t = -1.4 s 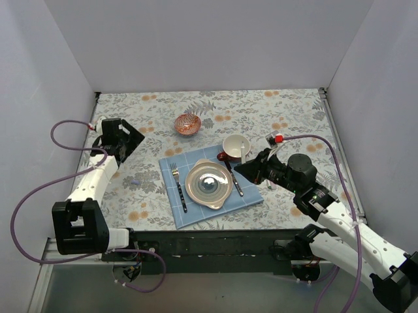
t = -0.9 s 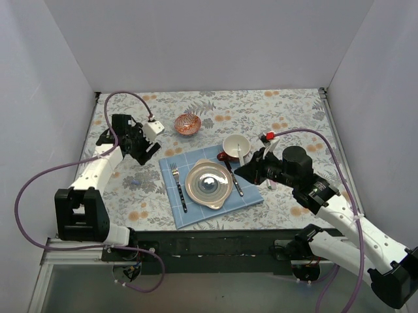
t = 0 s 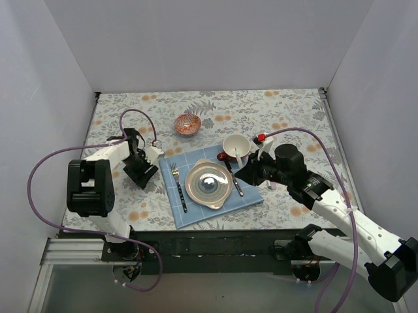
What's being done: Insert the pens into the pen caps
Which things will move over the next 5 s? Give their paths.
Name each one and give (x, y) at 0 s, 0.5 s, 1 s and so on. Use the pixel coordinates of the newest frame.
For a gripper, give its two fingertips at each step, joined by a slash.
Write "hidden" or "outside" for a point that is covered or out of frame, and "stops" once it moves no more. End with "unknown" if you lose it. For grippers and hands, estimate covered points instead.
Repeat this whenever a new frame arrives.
white marker pen: (239, 161) (239, 161) (239, 161) (239, 161) (241, 160) (243, 161) (246, 164) (242, 166) (232, 169) (221, 171) (213, 173)
robot's left gripper: (136, 180)/(144, 188) (133, 180)/(141, 188) (136, 183)/(138, 184) (144, 186)/(148, 191) (147, 181)/(152, 186) (147, 181)/(152, 185) (149, 182)/(152, 184) (149, 182)/(152, 183) (166, 165)/(169, 165) (192, 143)/(193, 143) (206, 150)/(207, 150)
robot's right gripper: (236, 173)/(237, 172) (235, 172)/(236, 172) (235, 173)/(236, 173) (235, 174)/(236, 173) (236, 173)/(237, 172) (237, 173)/(238, 172) (240, 176)/(241, 175) (237, 179)/(238, 178) (227, 184)/(228, 184) (214, 182)/(215, 181) (206, 185)/(207, 185)

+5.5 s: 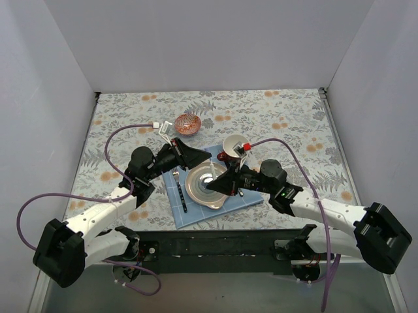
small blue pen cap: (208, 153) (208, 153) (207, 153) (207, 152) (208, 152) (208, 154) (209, 159) (211, 162) (213, 159) (214, 160) (213, 163)
robot's left gripper: (210, 153)/(211, 153) (210, 154)/(211, 154) (209, 154)/(210, 154) (209, 154)/(210, 154) (210, 152)/(211, 153) (210, 155)/(211, 155) (212, 160)/(213, 161) (212, 167)/(215, 169) (215, 155)/(220, 161) (217, 154)/(221, 159) (218, 154)/(219, 155)

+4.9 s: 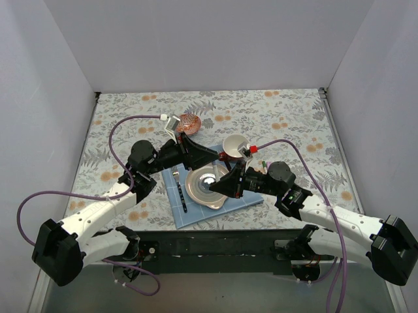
white marker pen: (216, 174) (214, 175) (212, 174) (210, 170) (210, 167) (212, 163) (215, 164) (216, 153) (244, 140) (276, 145) hidden
small blue pen cap: (214, 162) (211, 164) (208, 163) (205, 159) (204, 156) (206, 152) (209, 155) (212, 142) (243, 129) (275, 136) hidden
robot's left gripper: (217, 153)/(219, 155) (216, 157)/(217, 158) (211, 151)/(212, 152) (207, 152)/(207, 152) (207, 148)/(208, 148) (208, 146)/(209, 146) (213, 149)/(214, 149) (212, 151)/(217, 150) (212, 151)/(230, 159) (186, 155)/(210, 162) (183, 158)/(208, 165)
robot's right gripper: (209, 186)/(210, 185) (209, 188)/(209, 187) (208, 180)/(209, 179) (209, 178)/(209, 177) (207, 175)/(208, 174) (210, 170)/(211, 169) (216, 172)/(217, 171) (205, 161)/(206, 160) (245, 140)/(246, 140) (278, 169)/(279, 169) (279, 180)/(281, 180)

